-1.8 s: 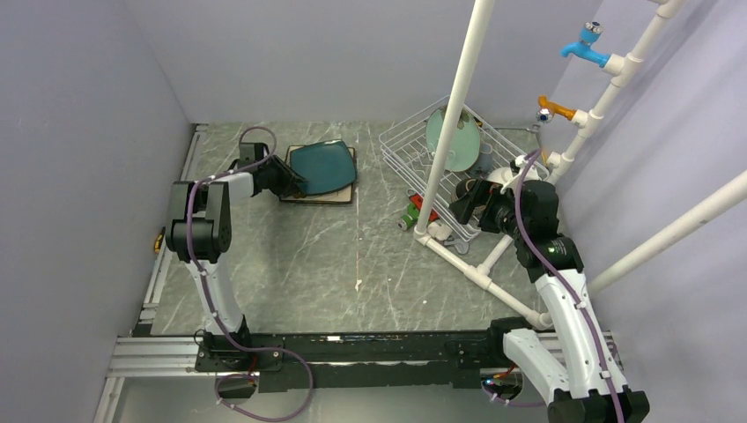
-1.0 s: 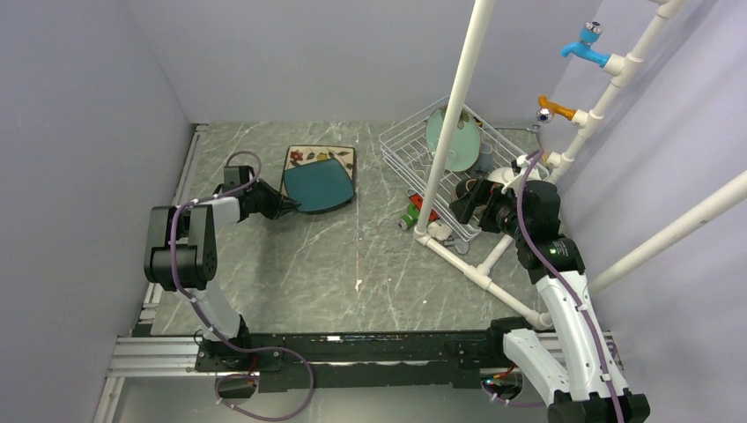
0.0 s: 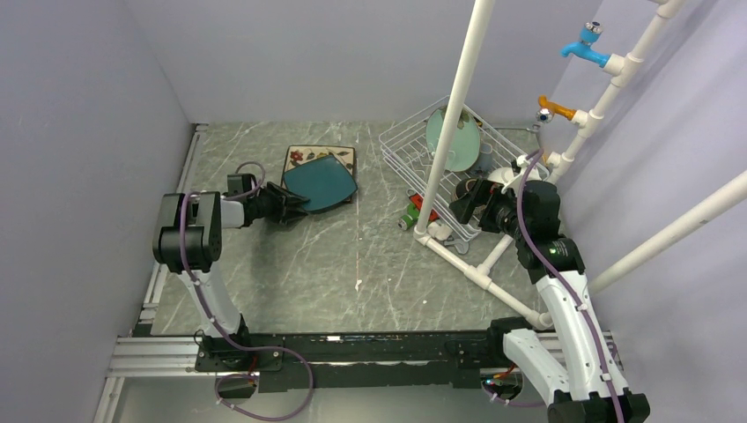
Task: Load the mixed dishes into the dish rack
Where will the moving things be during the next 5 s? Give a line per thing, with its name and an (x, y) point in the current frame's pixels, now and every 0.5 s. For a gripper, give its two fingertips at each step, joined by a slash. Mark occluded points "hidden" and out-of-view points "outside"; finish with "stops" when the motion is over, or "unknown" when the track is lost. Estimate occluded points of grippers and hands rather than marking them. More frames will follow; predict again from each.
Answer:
teal square plate: (320, 185) (320, 183) (314, 171) (309, 128) (317, 112) (327, 116) (328, 117) (332, 122) (349, 130) (393, 156) (437, 210)
robot's left gripper: (306, 214)/(309, 200) (313, 203)/(313, 202) (308, 191)/(308, 190) (298, 146)/(298, 146) (316, 148)/(316, 148) (320, 151)/(320, 151) (320, 152)/(320, 152) (323, 147)/(323, 146) (316, 140)/(307, 139) (311, 157)/(315, 145) (313, 166)/(319, 151)
robot's right gripper: (452, 204)/(482, 211) (452, 205)/(482, 211) (450, 206)/(480, 212) (430, 206)/(452, 210) (359, 207)/(382, 197) (350, 147)/(376, 149) (343, 130)/(361, 130) (345, 122)/(348, 122) (360, 142)/(364, 142) (416, 154)/(420, 153) (450, 218)/(455, 216)

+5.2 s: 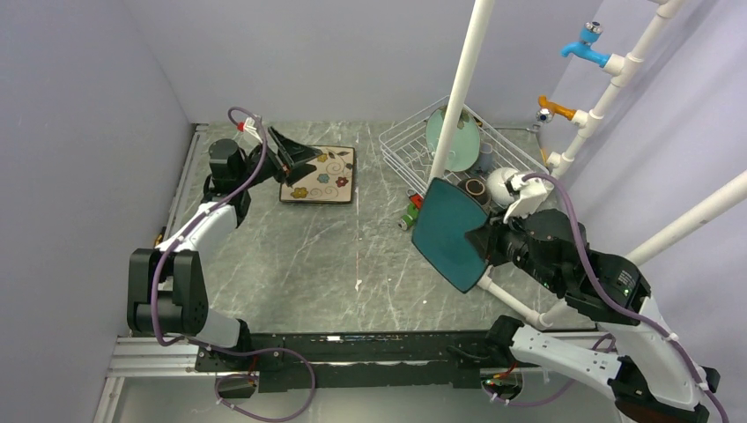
teal square plate: (452, 235) (477, 209) (490, 168) (471, 154) (458, 142) (446, 140) (441, 143) stops
robot's right gripper: (469, 231)/(473, 230) (493, 209)/(499, 208) (501, 171)/(507, 173) (483, 155)/(488, 155) (470, 138)/(474, 138) (459, 139)/(462, 137) (453, 147)/(456, 145) (449, 149)/(452, 147) (447, 148)/(451, 146) (447, 137)/(464, 131) (461, 155)/(483, 156)

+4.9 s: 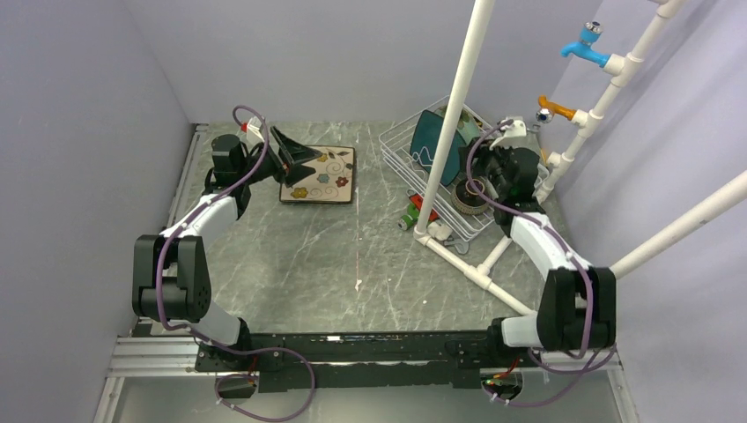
cream floral square plate: (317, 174) (317, 174) (317, 174) (317, 174) (320, 172) (325, 170) (314, 174) (322, 207) (330, 216) stops
robot's left gripper: (314, 170)/(321, 154) (318, 183)/(322, 163) (296, 205)/(303, 181) (291, 207)/(294, 189) (289, 200)/(292, 187) (297, 192)/(297, 192) (286, 197)/(286, 197) (293, 234)/(293, 234) (306, 251)/(306, 242) (320, 254)/(320, 238) (318, 241)/(317, 235)
robot's right gripper: (459, 147)/(482, 145) (458, 186)/(484, 195) (453, 202)/(477, 211) (454, 201)/(478, 211) (454, 200)/(479, 210) (456, 198)/(481, 207) (454, 202)/(478, 212) (449, 208)/(472, 217) (446, 209)/(469, 218) stops

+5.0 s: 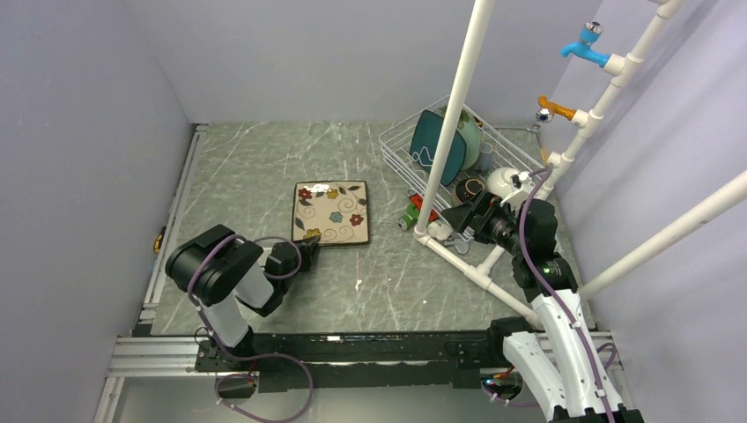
cream floral square plate: (330, 213) (327, 209) (310, 213) (306, 218) (311, 212) (315, 207) (321, 206) (331, 207) (343, 205) (352, 214) (357, 217)
robot's left gripper: (318, 241)/(317, 236) (315, 235)/(315, 234) (296, 237)/(296, 236) (289, 244)/(289, 243) (289, 237)/(289, 236) (296, 237)/(296, 236) (297, 232)/(297, 231) (303, 231)/(303, 231) (307, 228)/(306, 227) (311, 235)/(311, 234) (315, 234)/(315, 234)
robot's right gripper: (444, 211)/(467, 219) (444, 212)/(467, 220) (444, 214)/(466, 222) (417, 225)/(438, 229) (394, 229)/(415, 235) (373, 221)/(393, 231) (369, 211)/(389, 222) (389, 210)/(410, 218) (381, 211)/(400, 219) (380, 207)/(386, 209) (387, 213)/(388, 214)

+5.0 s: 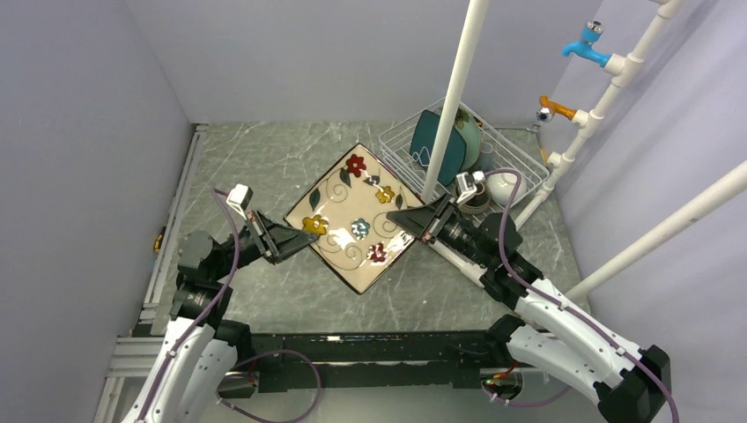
cream floral square plate: (357, 217) (365, 227) (398, 238) (437, 255) (470, 243) (475, 204) (480, 165) (460, 145) (445, 138) (438, 142) (430, 147)
robot's left gripper: (315, 234)/(315, 233) (311, 232)/(312, 227) (259, 213)/(284, 207) (258, 189)/(286, 182) (268, 147)/(297, 140) (276, 158)/(306, 155) (277, 156)/(307, 155) (279, 158)/(308, 157) stops
robot's right gripper: (388, 214)/(389, 215) (398, 222)/(399, 223) (424, 227)/(427, 228) (468, 244)/(473, 244) (490, 232)/(496, 233) (493, 189)/(500, 190) (501, 152)/(506, 154) (473, 137)/(478, 137) (461, 131)/(466, 130) (450, 132)/(454, 130) (439, 141)/(443, 140)

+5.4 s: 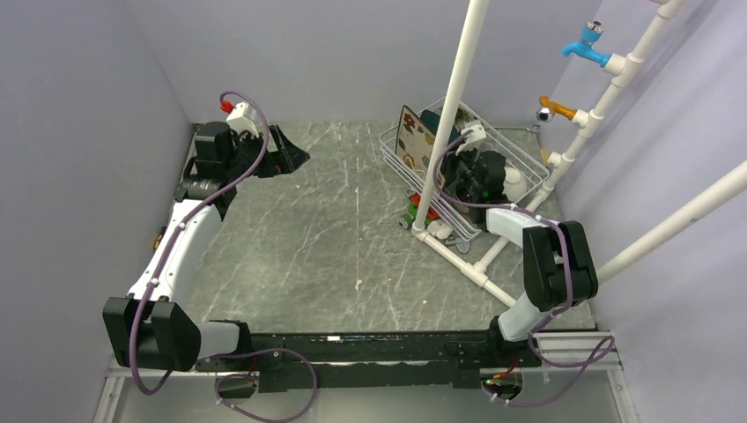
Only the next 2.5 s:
robot's left gripper: (282, 159)/(308, 156) (283, 158)/(307, 155) (283, 158)/(307, 154) (283, 153)/(309, 155) (246, 173)/(279, 192) (213, 202)/(251, 224)
robot's right gripper: (434, 150)/(438, 148) (435, 142)/(451, 137) (456, 136)/(487, 138) (455, 190)/(487, 193) (459, 218)/(490, 210) (466, 223)/(496, 211)

